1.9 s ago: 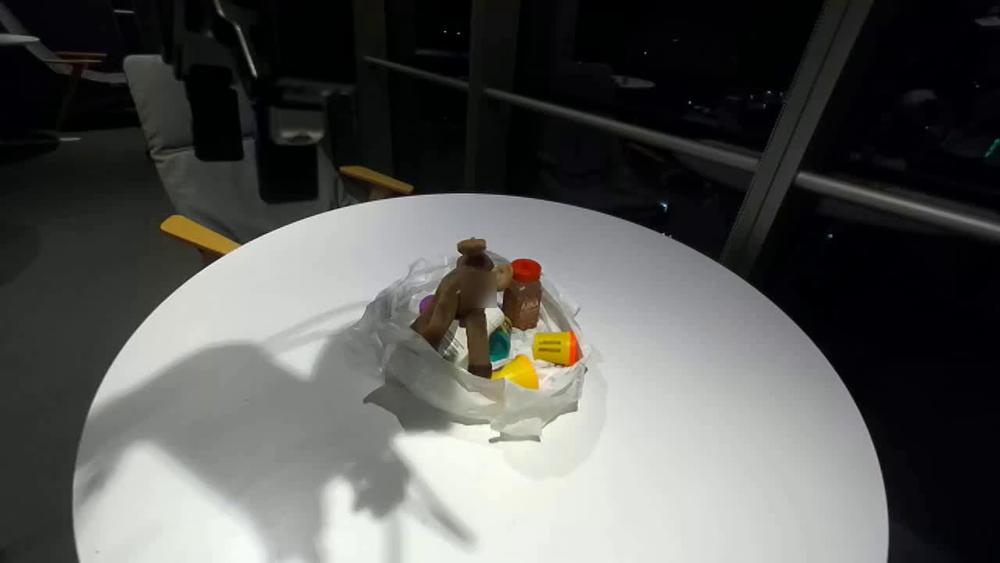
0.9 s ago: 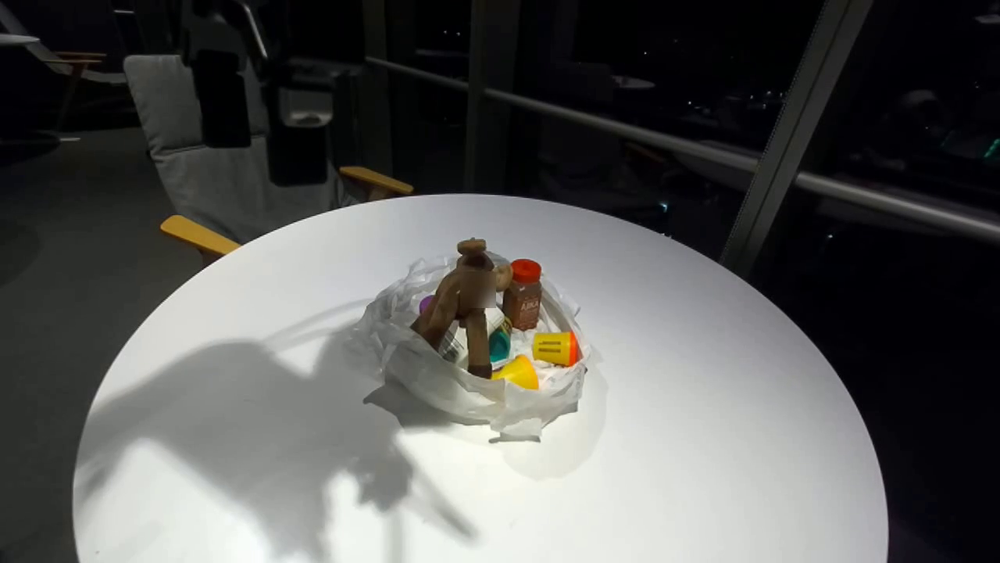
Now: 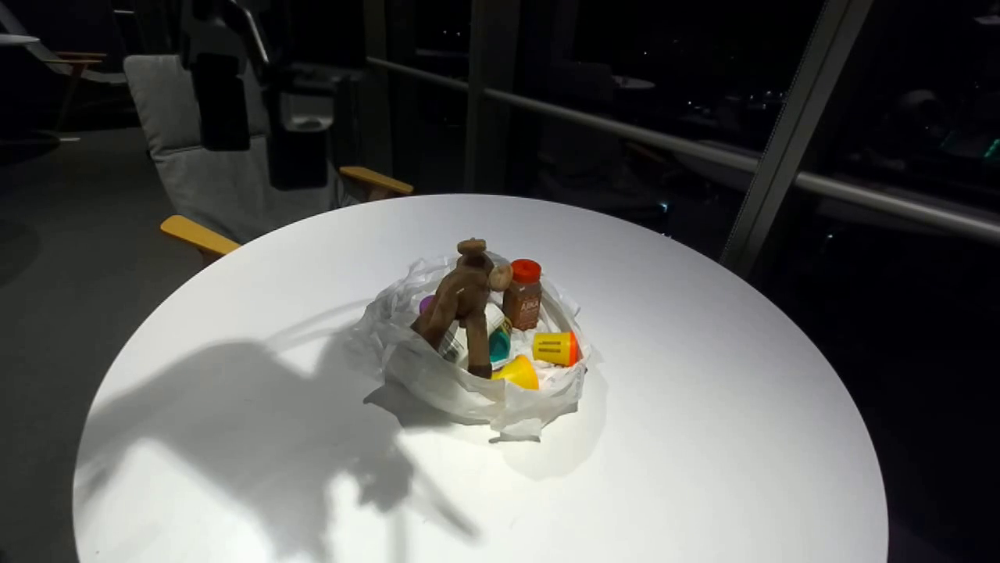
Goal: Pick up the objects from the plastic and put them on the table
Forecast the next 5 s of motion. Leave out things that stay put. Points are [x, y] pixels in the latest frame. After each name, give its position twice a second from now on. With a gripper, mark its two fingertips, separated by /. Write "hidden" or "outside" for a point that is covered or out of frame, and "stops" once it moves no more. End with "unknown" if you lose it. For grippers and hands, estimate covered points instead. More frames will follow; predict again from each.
brown plush moose: [466, 302] [466, 302] [466, 302] [466, 302] [466, 302] [466, 303] [466, 304] [464, 300] [487, 271] [553, 291] [591, 368]
gripper: [306, 184]/[234, 151] [342, 168]/[267, 146] [393, 228]/[330, 210] [501, 242]/[440, 230] [520, 273]/[457, 263] [510, 294]/[448, 283] [493, 315]/[449, 306] [477, 306]/[463, 303] [493, 257]/[484, 252] [563, 304]/[553, 295] [585, 370]/[579, 358]

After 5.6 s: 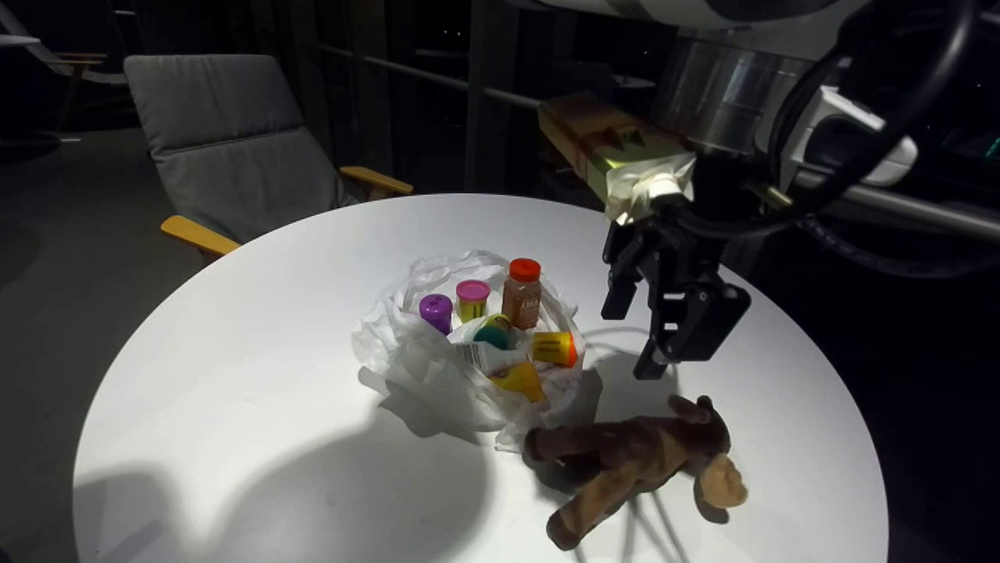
spice jar with red lid: [522, 296] [522, 296] [522, 296] [522, 296] [522, 296] [522, 296] [522, 296] [523, 294] [478, 275] [421, 252] [346, 258]
gripper: [649, 379]/[615, 325] [600, 288]/[549, 246] [497, 236]/[449, 211] [492, 237]/[449, 214] [522, 251]/[479, 229] [542, 274]/[499, 252] [541, 285]/[513, 270] [538, 284]/[515, 272] [529, 247]/[505, 237] [447, 219]/[421, 215] [282, 221]/[254, 220]

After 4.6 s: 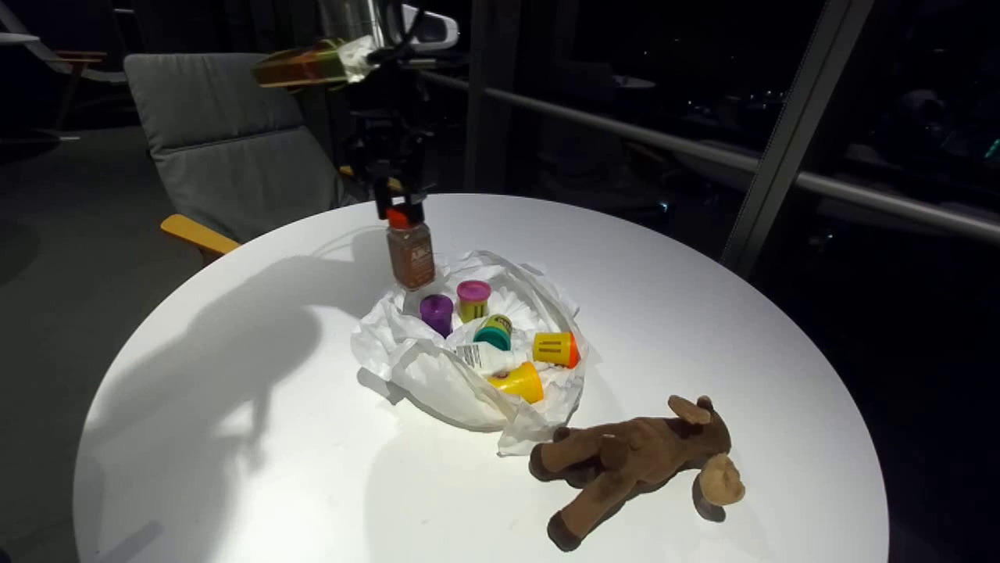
spice jar with red lid: [409, 247] [331, 261] [252, 274] [197, 284] [238, 283] [278, 281] [308, 280] stops
gripper: [418, 222]/[392, 218] [255, 219]/[228, 217] [176, 272]/[152, 269] [200, 257]/[179, 253] [292, 252]/[270, 246] [338, 190]/[297, 180] [382, 172]/[335, 160] [422, 240]/[371, 219] [448, 271]/[403, 247] [482, 279]/[440, 255] [502, 294]/[463, 270]

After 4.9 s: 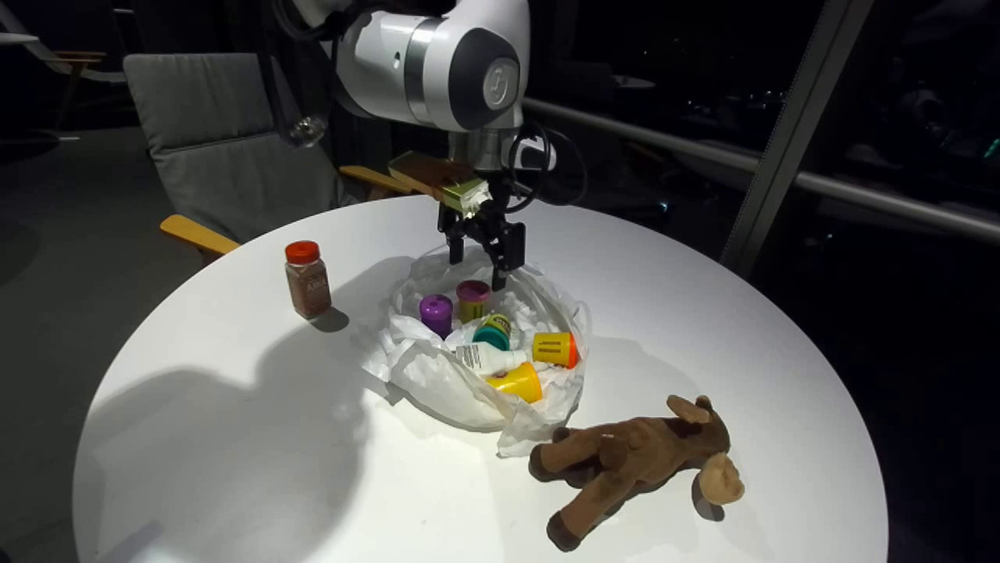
yellow tub with pink lid: [472, 302] [472, 302] [472, 302] [468, 302] [470, 302] [470, 302] [470, 302] [470, 302] [473, 300] [473, 259] [387, 291]
gripper: [498, 290]/[458, 266] [504, 310]/[466, 287] [500, 308]/[472, 290] [495, 300]/[487, 294] [497, 287]/[487, 280] [488, 302]/[458, 281] [490, 305]/[453, 281] [484, 308]/[458, 291] [485, 307]/[464, 293] [487, 258]/[464, 246] [402, 284]/[374, 273]

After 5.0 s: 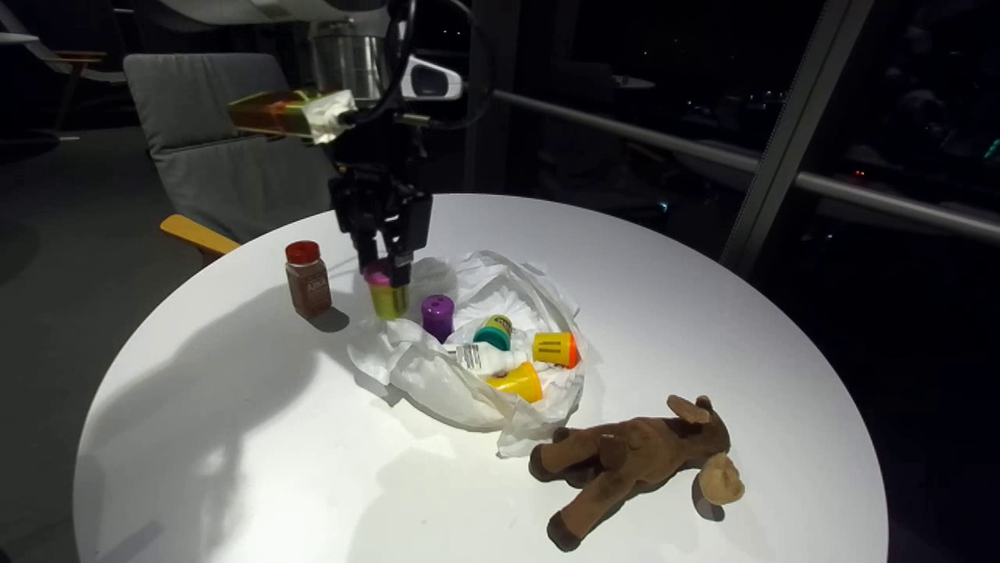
yellow tub with pink lid: [387, 291] [326, 391] [269, 392] [254, 359] [252, 368] stops
gripper: [402, 284]/[374, 273] [337, 387]/[307, 374] [280, 389]/[248, 377] [266, 355]/[232, 343] [296, 301]/[242, 281] [385, 235]/[338, 209] [442, 265]/[401, 238] [460, 298]/[424, 267] [463, 324]/[431, 291] [460, 332]/[434, 304] [444, 325]/[428, 307]

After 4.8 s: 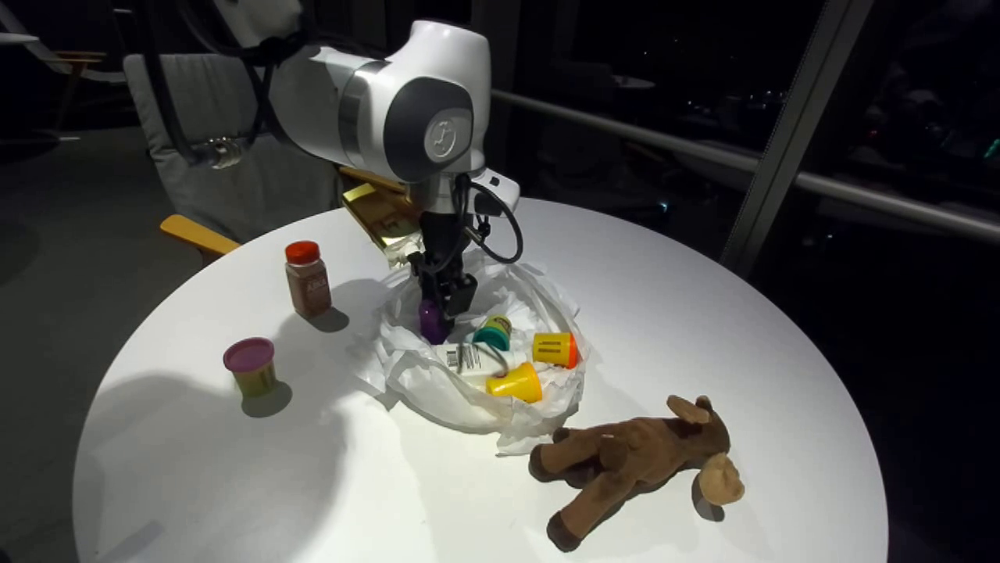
purple plastic container: [436, 319] [439, 288] [400, 338] [357, 394] [356, 361] [344, 377] [326, 414] [309, 451] stops
gripper: [446, 329]/[430, 310] [449, 297]/[433, 280] [426, 294]/[409, 273] [370, 399]/[355, 371] [370, 382]/[353, 353] [315, 353]/[297, 323] [291, 401]/[272, 371] [321, 455]/[299, 426] [330, 417]/[286, 368] [395, 280]/[358, 233] [459, 272]/[423, 231]

